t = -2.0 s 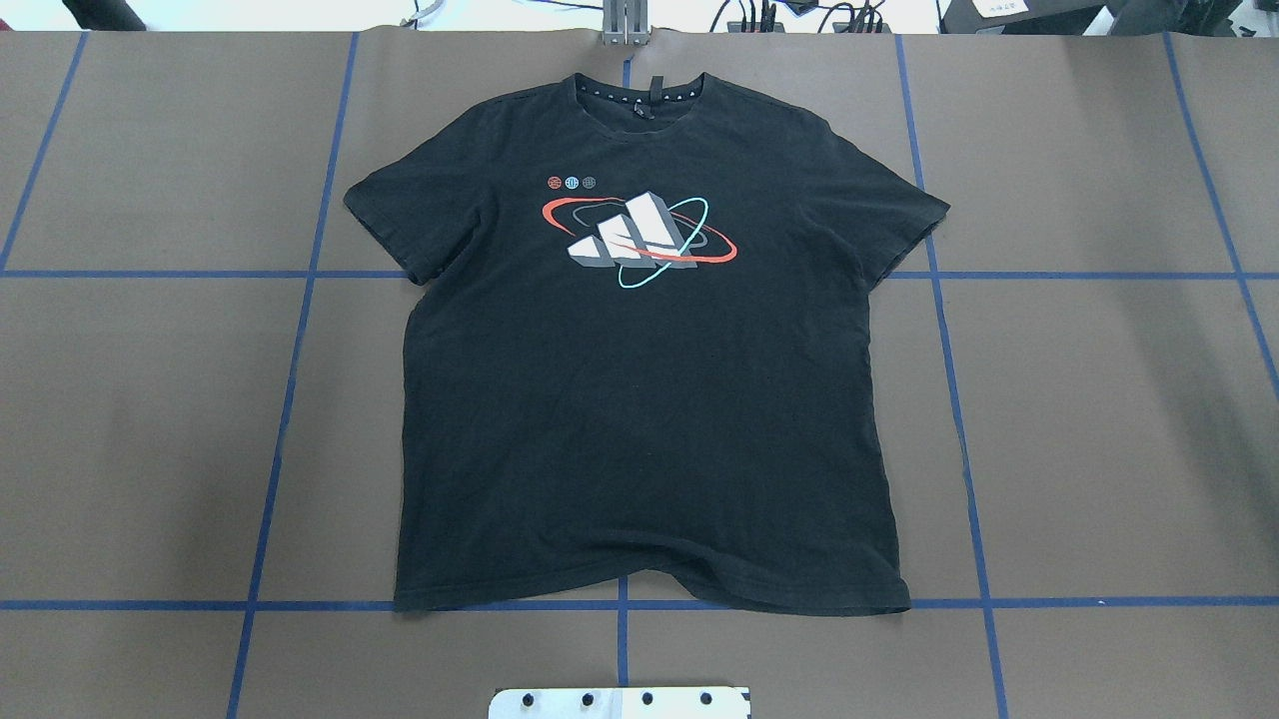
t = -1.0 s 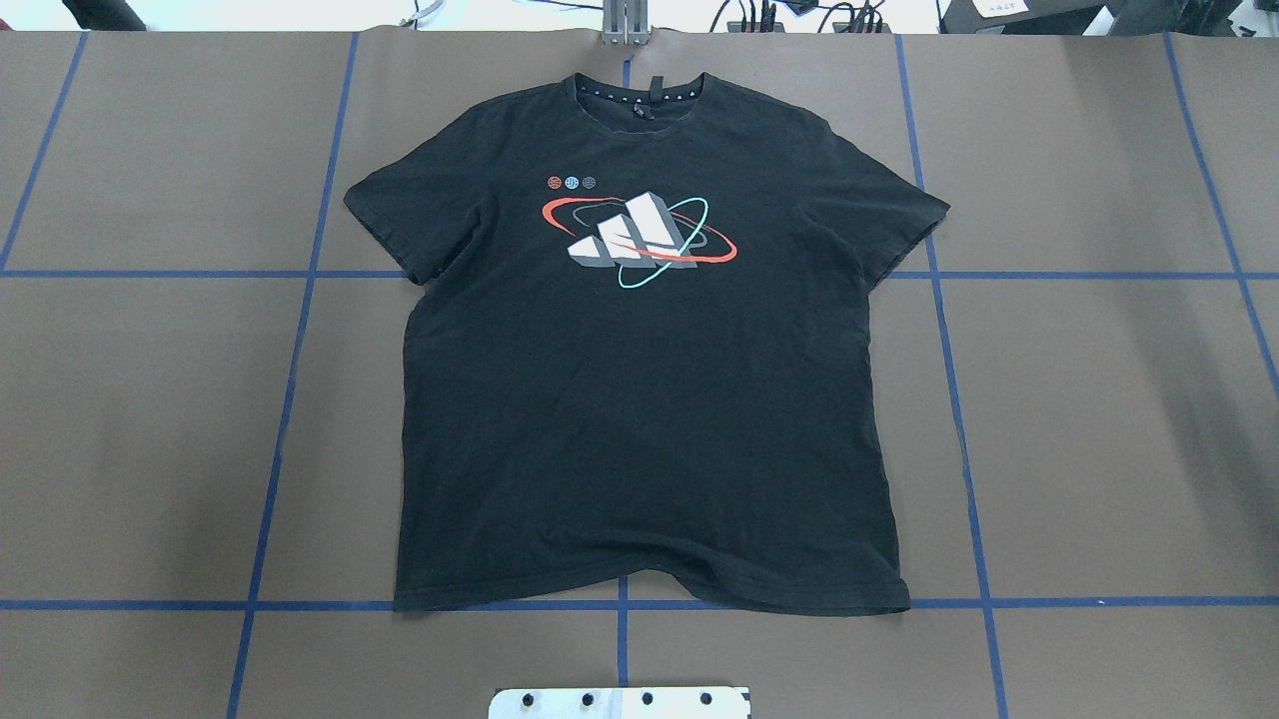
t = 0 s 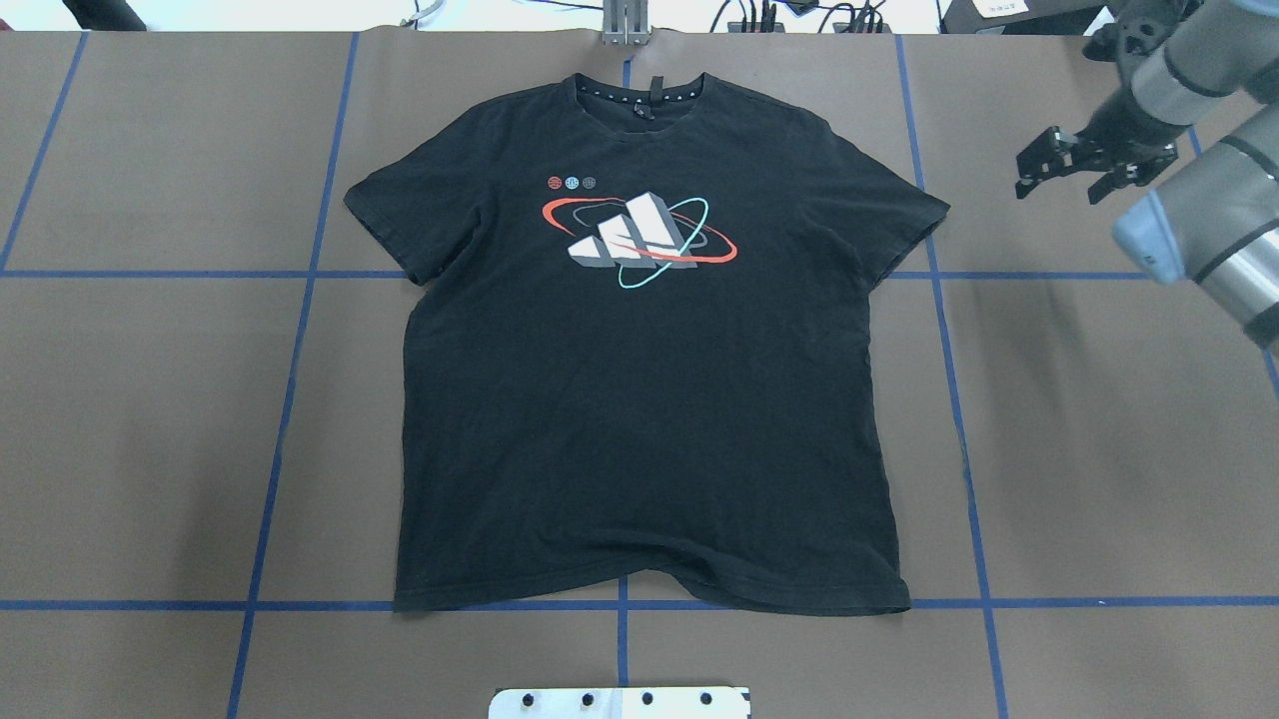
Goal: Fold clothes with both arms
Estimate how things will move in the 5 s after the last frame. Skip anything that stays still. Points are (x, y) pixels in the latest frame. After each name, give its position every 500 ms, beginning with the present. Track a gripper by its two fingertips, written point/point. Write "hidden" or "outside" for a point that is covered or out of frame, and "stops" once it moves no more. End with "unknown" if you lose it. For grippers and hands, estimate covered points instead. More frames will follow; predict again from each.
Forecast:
robot's left gripper: outside outside outside outside outside outside outside outside outside (35, 176)/(97, 183) (196, 195)/(259, 189)
robot's right gripper: (1024, 196)/(1092, 200) (937, 190)/(994, 201) (913, 195)/(963, 207) (918, 197)/(952, 206) (930, 198)/(931, 198) (885, 186)/(886, 187) (798, 174)/(798, 174) (761, 172)/(762, 172) (741, 185)/(743, 186) (717, 185)/(763, 209) (737, 227)/(799, 259)

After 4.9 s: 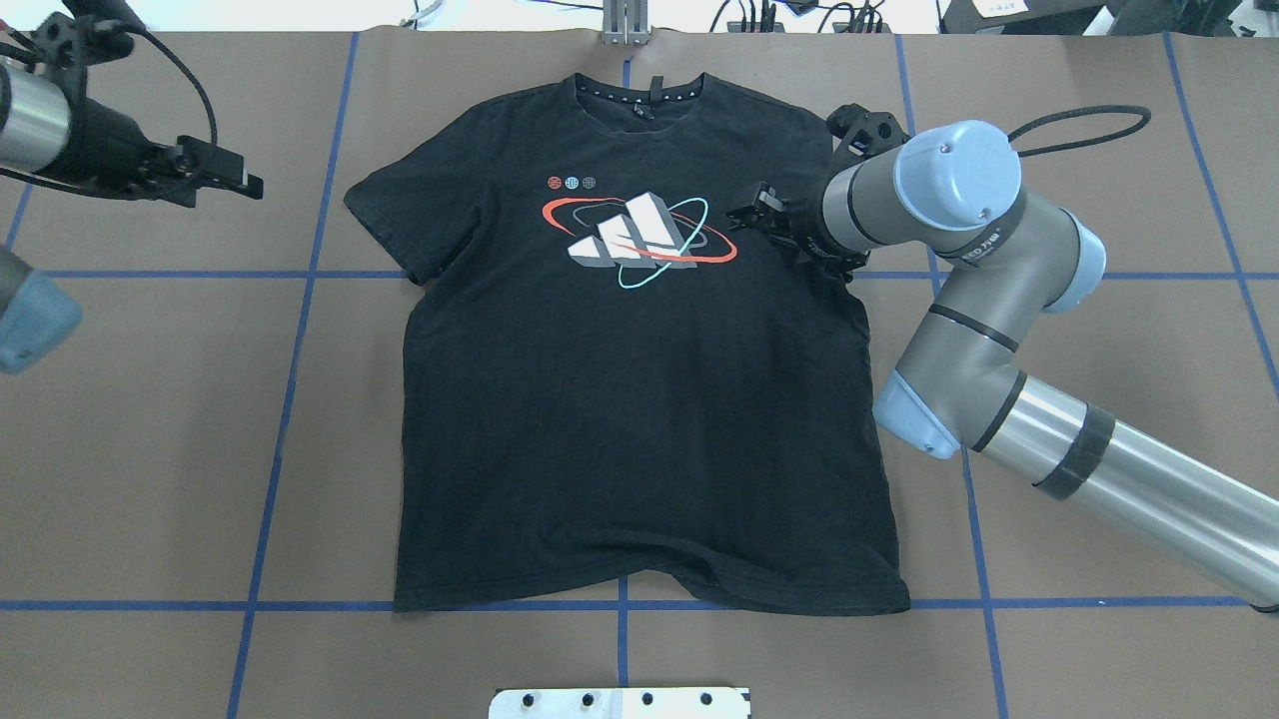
robot's left gripper: (184, 190)/(247, 184) (258, 200)/(320, 193) (282, 178)/(338, 171) (313, 190)/(356, 185) (329, 193)/(366, 189) (337, 195)/(370, 191) (342, 198)/(369, 195) (342, 199)/(366, 196) (349, 198)/(360, 197) (381, 176)/(382, 176) (467, 164)/(468, 164)
robot's right gripper: (736, 224)/(798, 255) (747, 201)/(810, 235) (815, 196)/(877, 234) (846, 212)/(907, 249) stops

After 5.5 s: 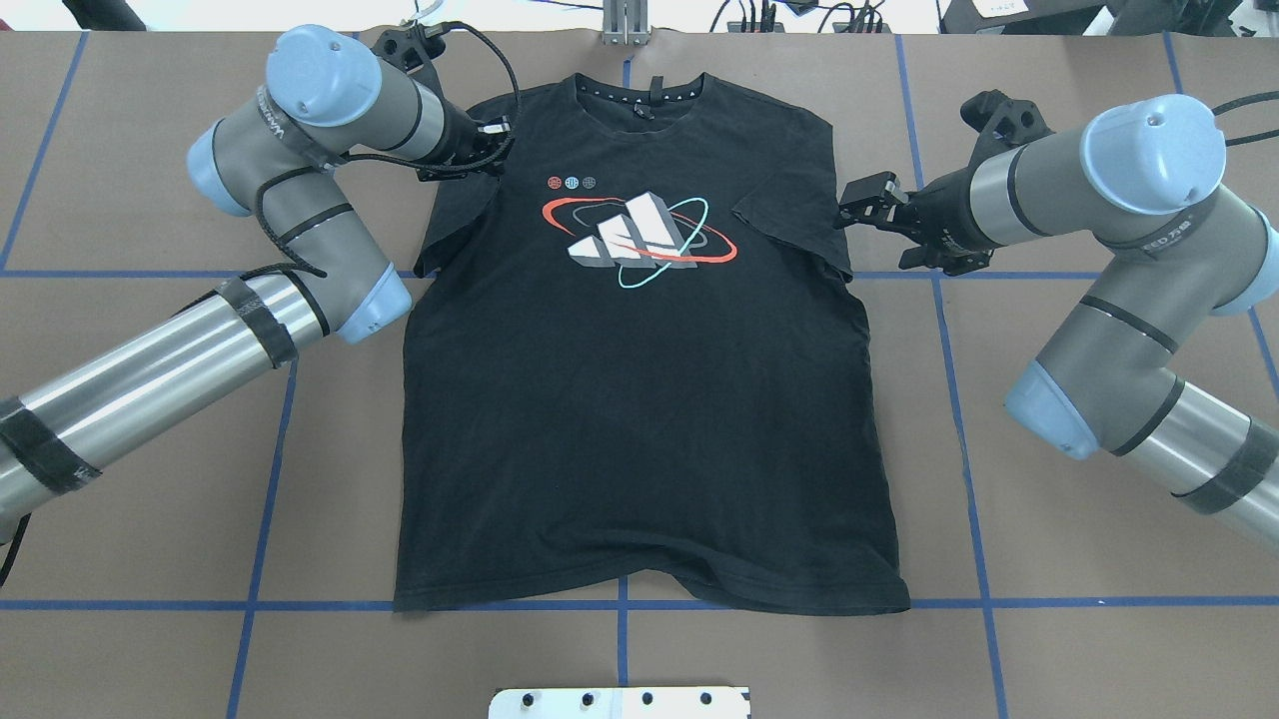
robot's left gripper: (501, 171)/(502, 170) (493, 175)/(529, 161) (475, 196)/(524, 173) (450, 216)/(499, 191) (441, 213)/(491, 188) (436, 213)/(485, 188) (431, 217)/(480, 192) stops
robot's right gripper: (839, 225)/(899, 262) (824, 234)/(884, 272) (814, 299)/(869, 350) (874, 423)/(932, 475) (882, 531)/(942, 574) (866, 572)/(922, 612) (870, 589)/(907, 614) (879, 591)/(912, 613) (888, 595)/(922, 617) (885, 600)/(919, 621) (899, 610)/(902, 612)

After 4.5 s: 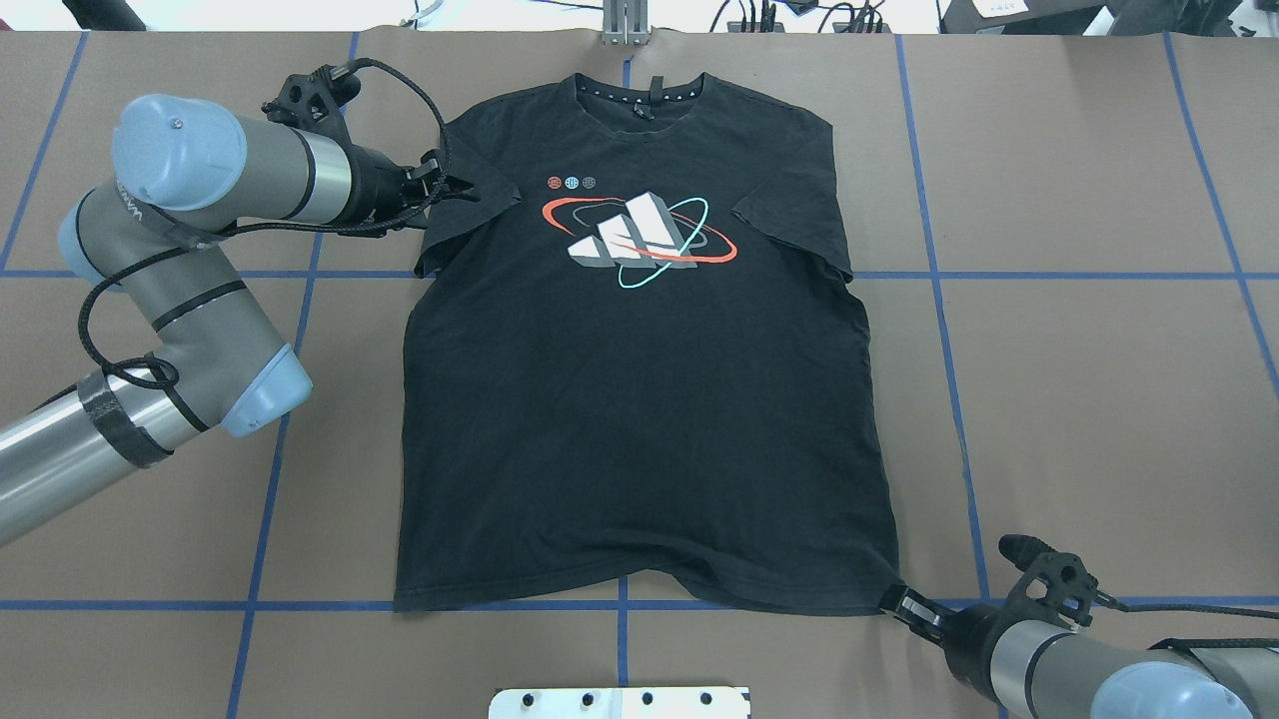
robot's left gripper: (428, 220)/(476, 196) (427, 221)/(475, 197) (425, 222)/(472, 198) (405, 279)/(450, 248) (342, 438)/(393, 399) (354, 546)/(402, 507) (369, 595)/(412, 561) (375, 612)/(415, 582) (386, 610)/(417, 587) (396, 602)/(407, 593) (408, 611)/(408, 610)
robot's right gripper: (885, 600)/(919, 621) (899, 610)/(901, 611) (898, 609)/(898, 609) (893, 623)/(893, 623) (893, 640)/(893, 640) (891, 644)/(891, 644) (892, 644)/(892, 644) (891, 644)/(891, 644) (891, 644)/(891, 644) (891, 642)/(891, 642) (897, 630)/(897, 630)

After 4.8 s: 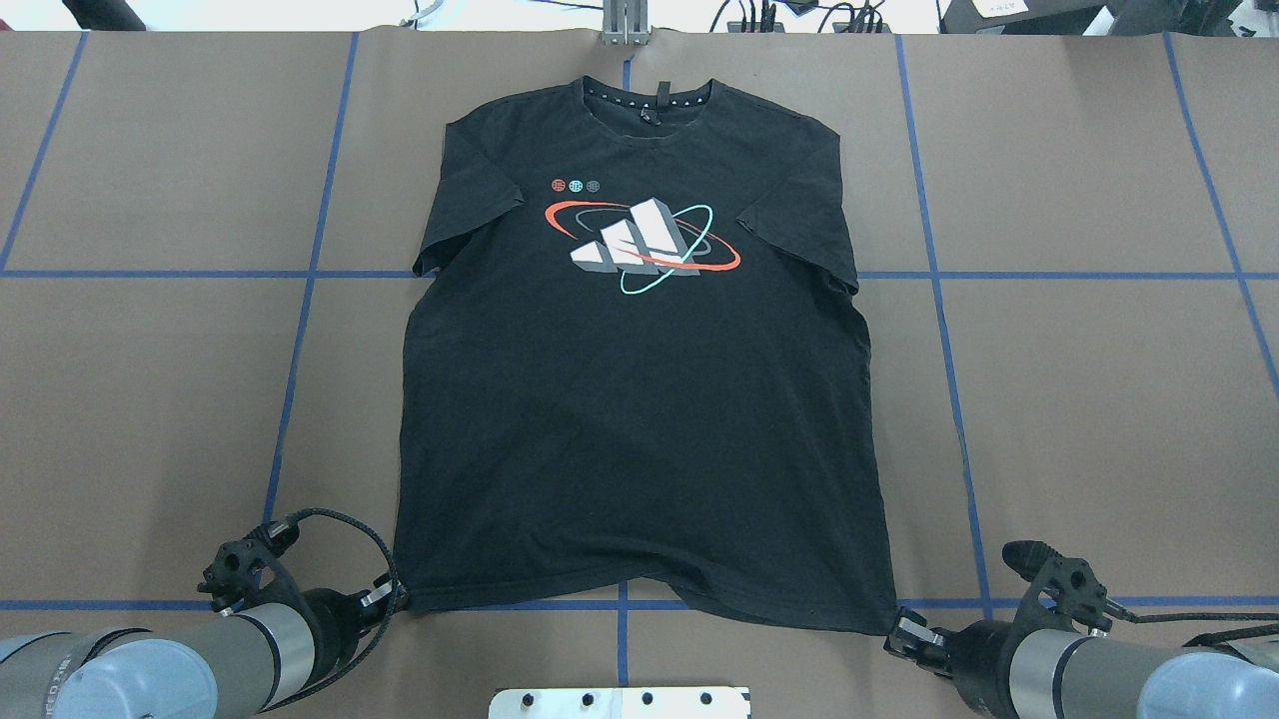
black printed T-shirt: (643, 362) (641, 378) (639, 389) (633, 398) (630, 388) (626, 314) (626, 294) (619, 270) (617, 265) stops
robot's left gripper: (404, 601)/(404, 601) (405, 632)/(406, 632) (380, 645)/(380, 645) (359, 651)/(359, 651) (368, 536)/(368, 536) (356, 380)/(357, 380) (360, 286)/(360, 286) (357, 213)/(357, 213) (364, 189)/(364, 188) (374, 186)/(374, 186) (374, 185)/(374, 185)
robot's right gripper: (893, 637)/(893, 637) (913, 628)/(913, 628) (930, 629)/(930, 629) (940, 594)/(940, 594) (926, 502)/(926, 502) (915, 383)/(915, 383) (912, 290)/(912, 290) (885, 197)/(885, 197) (871, 163)/(871, 163) (851, 162)/(851, 162) (838, 155)/(838, 155)

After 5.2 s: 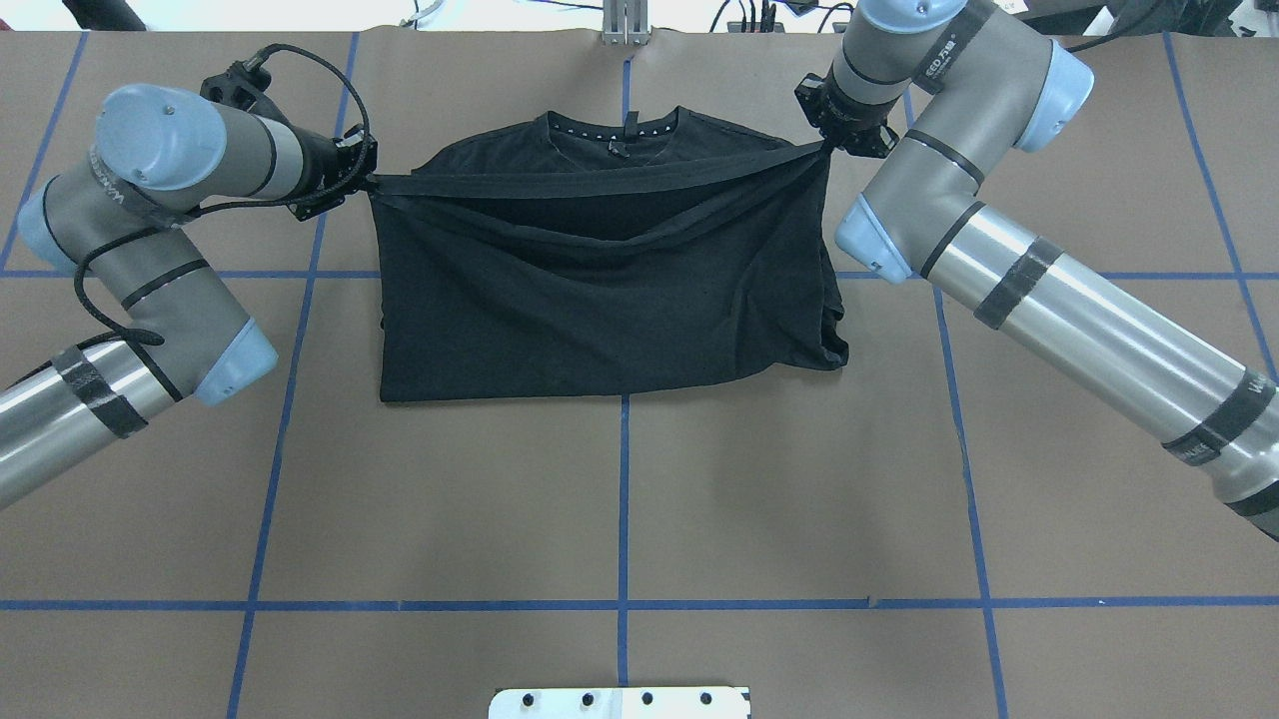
black printed T-shirt: (610, 258) (609, 257) (608, 256) (608, 256) (608, 256) (608, 256) (608, 256) (608, 256) (614, 262) (640, 301) (677, 361)
robot's left gripper: (373, 184)/(373, 183) (370, 186)/(370, 185) (363, 187)/(373, 177) (361, 171)/(378, 154) stops
robot's right gripper: (830, 149)/(830, 149) (817, 151)/(817, 151) (801, 139)/(811, 147) (783, 147)/(820, 175) (806, 246)/(846, 276) (799, 297)/(839, 325) (802, 321)/(840, 346) (819, 340)/(827, 345) (836, 349)/(836, 350) (889, 385)/(889, 385) (889, 531)/(890, 531)

